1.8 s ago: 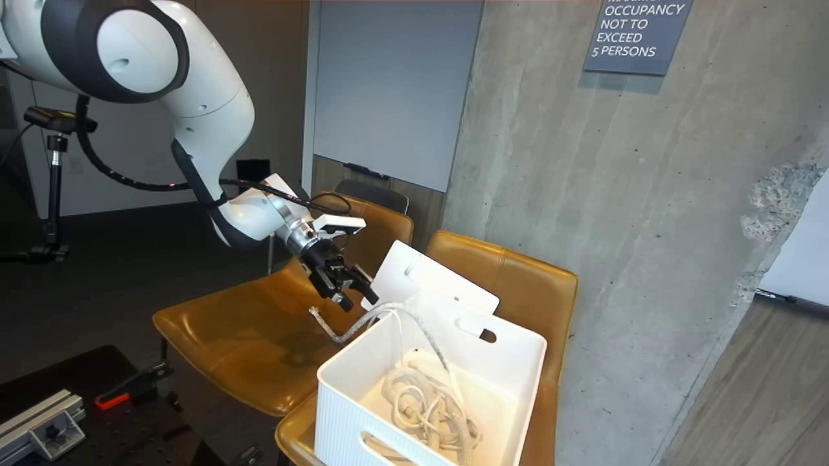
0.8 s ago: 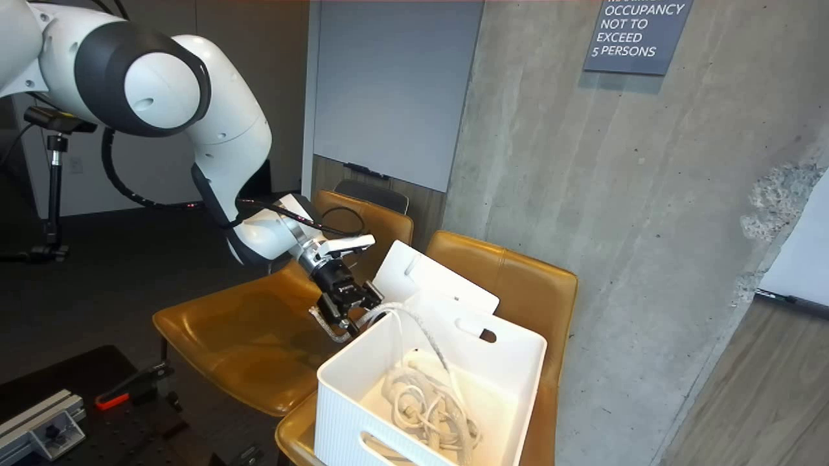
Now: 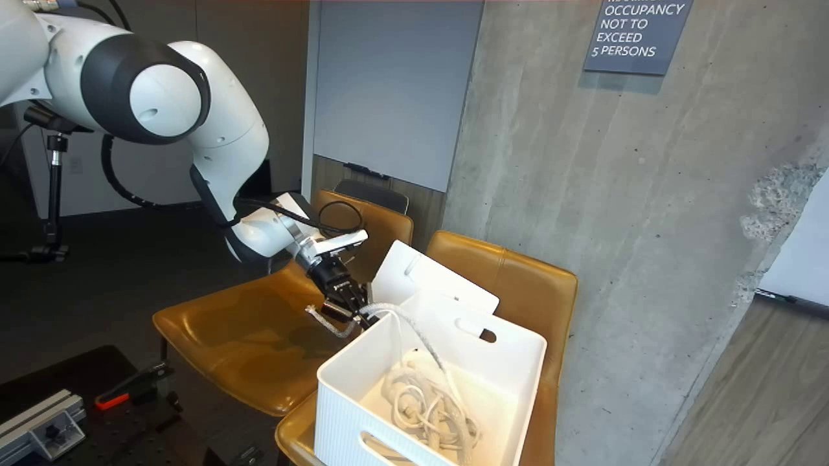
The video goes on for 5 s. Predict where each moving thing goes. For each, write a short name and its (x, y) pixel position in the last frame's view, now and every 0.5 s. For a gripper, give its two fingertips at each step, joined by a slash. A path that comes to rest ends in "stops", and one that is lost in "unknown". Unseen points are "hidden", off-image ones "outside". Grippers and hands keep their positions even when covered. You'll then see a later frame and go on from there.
thick white rope: (411, 364) (392, 340) (400, 291) (408, 292) (407, 335) (406, 358) (408, 362) (411, 366) (404, 383) (413, 376) (413, 378)
gripper: (374, 325)/(372, 327) (351, 274)/(349, 275) (380, 190)/(377, 192) (441, 147)/(438, 149) (422, 229)/(418, 231) (410, 288)/(406, 289) (416, 290)/(413, 292) (416, 296)/(413, 297) (404, 344)/(402, 343) (422, 338)/(421, 337) (424, 333)/(423, 332)

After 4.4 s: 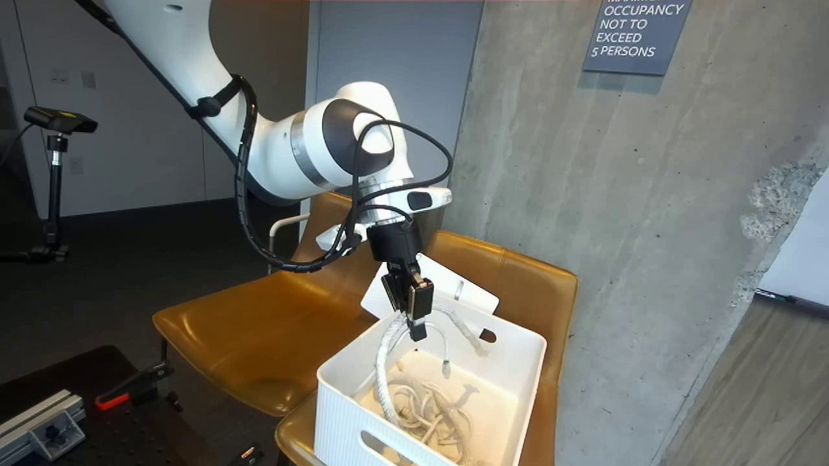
thick white rope: (413, 375) (413, 377) (410, 387) (408, 397) (405, 405) stops
gripper: (422, 338)/(420, 337) (423, 336)/(422, 334) (423, 331)/(422, 328) (413, 327)/(404, 315) (412, 326)/(402, 314) (438, 355)/(420, 334) (449, 417)/(431, 383) (434, 458)/(422, 419) outside/(418, 438) (423, 452)/(421, 447) (423, 433)/(423, 433)

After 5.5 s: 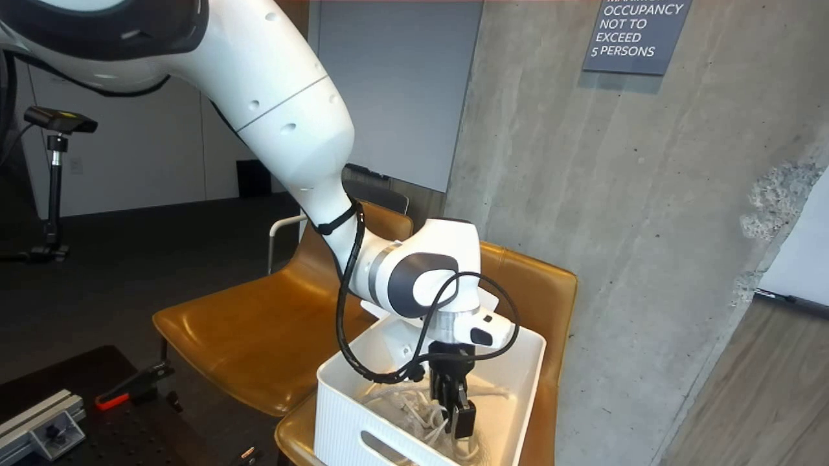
tangled thin white rope: (425, 419) (411, 377) (398, 336) (383, 295) (355, 266) (290, 255) (256, 259) (275, 264) (298, 293) (300, 313) (299, 317)
gripper: (451, 436)/(451, 436) (454, 381)/(454, 381) (419, 265)/(419, 265) (346, 190)/(346, 190) (302, 166)/(302, 166) (265, 165)/(265, 165) (255, 179)/(255, 179) (298, 197)/(298, 197) (310, 227)/(310, 226) (316, 248)/(316, 240) (375, 254)/(371, 242)

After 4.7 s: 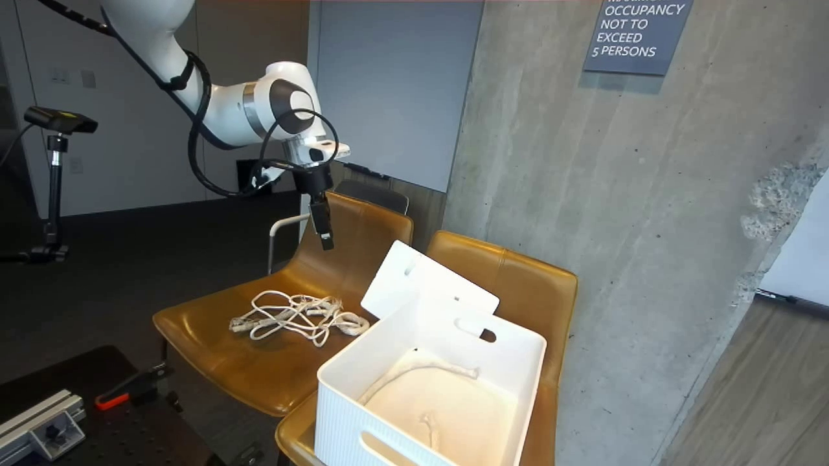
gripper: (332, 247)/(331, 237) (392, 270)/(386, 257) (395, 328)/(393, 303) (391, 353)/(399, 323) (392, 353)/(401, 323) (394, 359)/(409, 330) (412, 375)/(433, 350) (428, 409)/(452, 384) (425, 436)/(452, 412) (428, 448)/(448, 434) (435, 445)/(439, 442)

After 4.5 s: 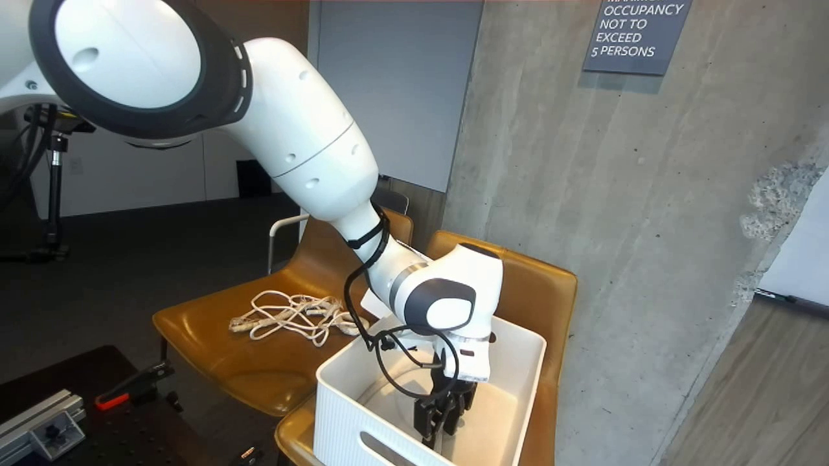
thick white rope: (408, 396) (422, 389) (436, 382) (442, 358) (431, 301) (412, 255) (359, 254) (307, 254) (321, 263) (318, 289) (319, 295)
gripper: (428, 448)/(448, 433) (434, 446)/(438, 443) (460, 390)/(464, 387) (480, 287)/(482, 284) (442, 198)/(443, 195) (368, 145)/(369, 143) (290, 152)/(291, 150) (272, 168)/(273, 167) (336, 197)/(337, 195) (325, 249)/(327, 247) (318, 264)/(321, 262)

